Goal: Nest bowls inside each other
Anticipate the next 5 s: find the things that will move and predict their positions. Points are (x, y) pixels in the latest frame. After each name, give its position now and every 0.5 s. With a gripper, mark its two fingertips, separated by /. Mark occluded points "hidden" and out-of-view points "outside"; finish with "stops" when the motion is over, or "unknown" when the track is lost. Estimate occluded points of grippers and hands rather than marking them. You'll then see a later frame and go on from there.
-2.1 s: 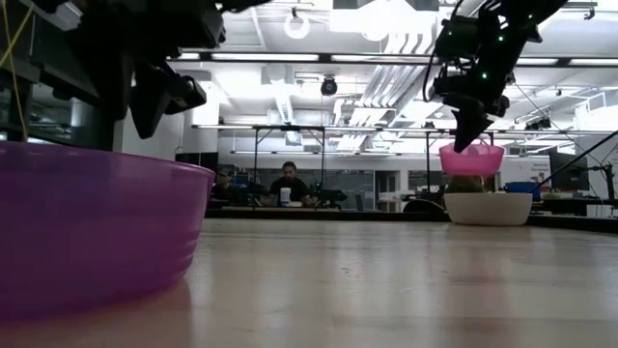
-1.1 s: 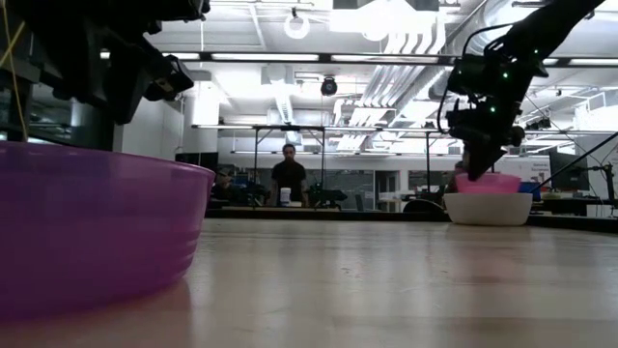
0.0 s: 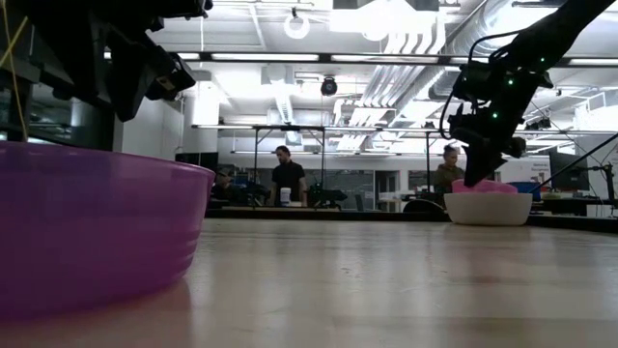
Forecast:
robot's left gripper: (136, 83)/(102, 56) (135, 83)/(102, 56) (134, 82)/(101, 54) (137, 83)/(104, 56) (151, 81)/(121, 54) (158, 102)/(142, 77) (119, 80)/(111, 42) (68, 92)/(77, 65) (15, 117)/(27, 89) outside outside
robot's right gripper: (468, 184)/(471, 184) (470, 184)/(478, 184) (466, 184)/(473, 183) (436, 159)/(443, 161) (424, 134)/(424, 142) (426, 97)/(421, 108) (429, 92)/(424, 103) (431, 90)/(425, 101) (434, 90)/(427, 101) (434, 89)/(426, 101) (444, 81)/(434, 94)

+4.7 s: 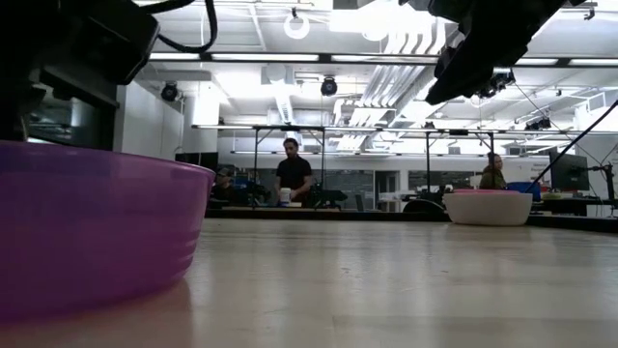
purple bowl: (63, 229) (63, 229) (24, 217) (116, 177) (220, 120) (298, 65) (300, 55) (284, 48) (274, 54) (286, 61) (304, 56)
robot's left gripper: outside outside outside (79, 151)/(79, 150) (239, 93)/(239, 93) (295, 68)/(295, 68) (293, 75)/(293, 75) (288, 54)/(288, 54) (289, 55)/(289, 55) (304, 65)/(304, 65) (309, 61)/(309, 61)
robot's right gripper: (438, 86)/(429, 98) (445, 79)/(435, 92) (445, 78)/(434, 91) (451, 70)/(438, 85) (484, 21)/(457, 41) outside/(463, 7) outside/(408, 8) outside outside outside (377, 31)/(355, 35)

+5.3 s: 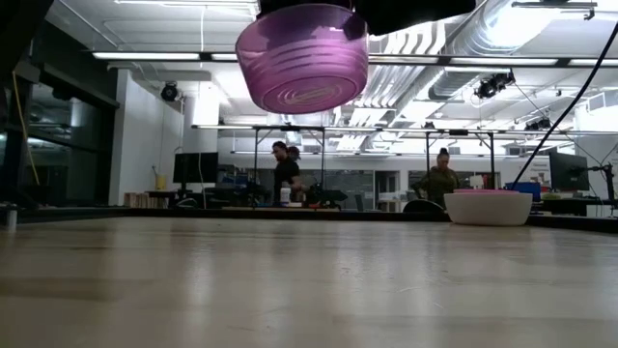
purple bowl: (302, 58) (305, 60) (306, 67) (306, 76) (310, 71) (311, 63) (312, 55) (320, 55) (326, 57) (330, 57) (334, 58)
robot's left gripper: (309, 63)/(309, 63) (310, 62)/(310, 61) (305, 69)/(305, 69) (307, 76)/(307, 76) (314, 67)/(314, 67) (314, 64)/(314, 64) (317, 67)/(316, 62) (322, 69)/(319, 62) (326, 67)/(323, 60) (331, 66)/(328, 60) (342, 66)/(336, 53)
robot's right gripper: (373, 29)/(351, 34) (365, 31)/(351, 33) (378, 55)/(364, 54) (377, 74)/(362, 72) (383, 67)/(367, 64) (379, 64)/(369, 63) (374, 64)/(374, 64) (384, 70)/(384, 70) (391, 67)/(391, 67) stops

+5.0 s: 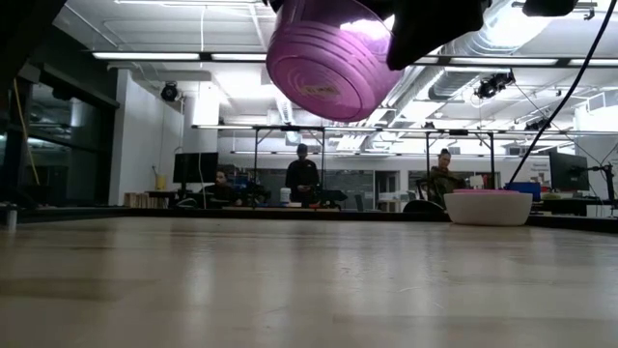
purple bowl: (334, 58) (371, 91) (409, 124) (446, 147) (482, 136) (486, 127) (484, 145) (485, 166) (487, 184) stops
robot's left gripper: (342, 66)/(336, 53) (347, 68)/(339, 49) (346, 72)/(338, 54) (320, 89)/(315, 73) (274, 95)/(267, 78) (213, 109)/(205, 93) (182, 128)/(172, 114) (183, 125)/(171, 109) stops
robot's right gripper: (395, 67)/(395, 67) (406, 72)/(406, 72) (461, 98)/(460, 98) (484, 133)/(484, 133) (528, 123)/(528, 123) (504, 111)/(504, 111) (503, 139)/(503, 139) (486, 163)/(486, 163) (488, 175)/(488, 175) stops

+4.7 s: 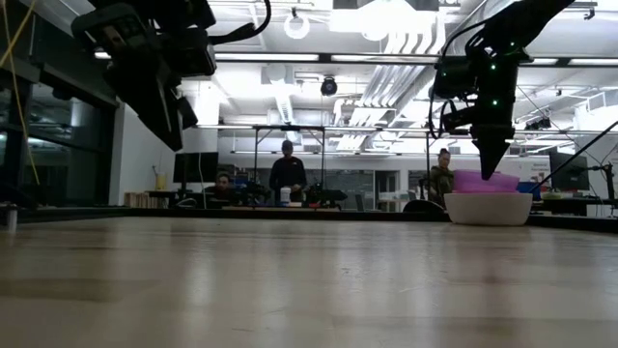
purple bowl: (486, 187) (486, 187) (486, 189) (486, 199) stops
robot's left gripper: (185, 123)/(174, 107) (183, 121)/(171, 104) (179, 117)/(167, 98) (179, 117)/(167, 98) (183, 115)/(171, 96) (197, 108)/(187, 88) (195, 107)/(191, 84) (183, 11)/outside outside outside outside
robot's right gripper: (487, 177)/(487, 177) (487, 177)/(487, 177) (487, 177)/(487, 177) (490, 177)/(491, 175) (478, 175)/(478, 173) (421, 153)/(423, 154) (373, 94)/(376, 104) outside outside outside outside

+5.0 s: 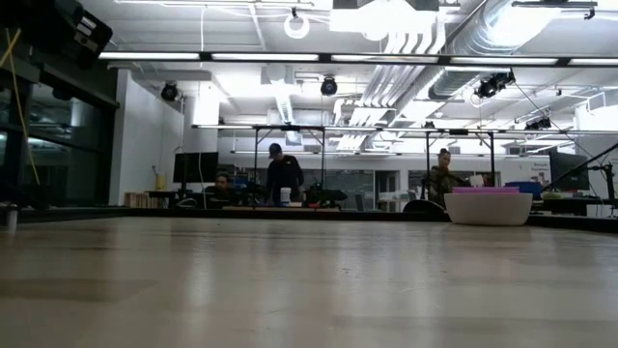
robot's right gripper: outside outside outside outside/(517, 6) outside/(523, 2) outside/(523, 17) (562, 16)/(536, 37) (543, 89)/(525, 105) (557, 92)/(536, 108) stops

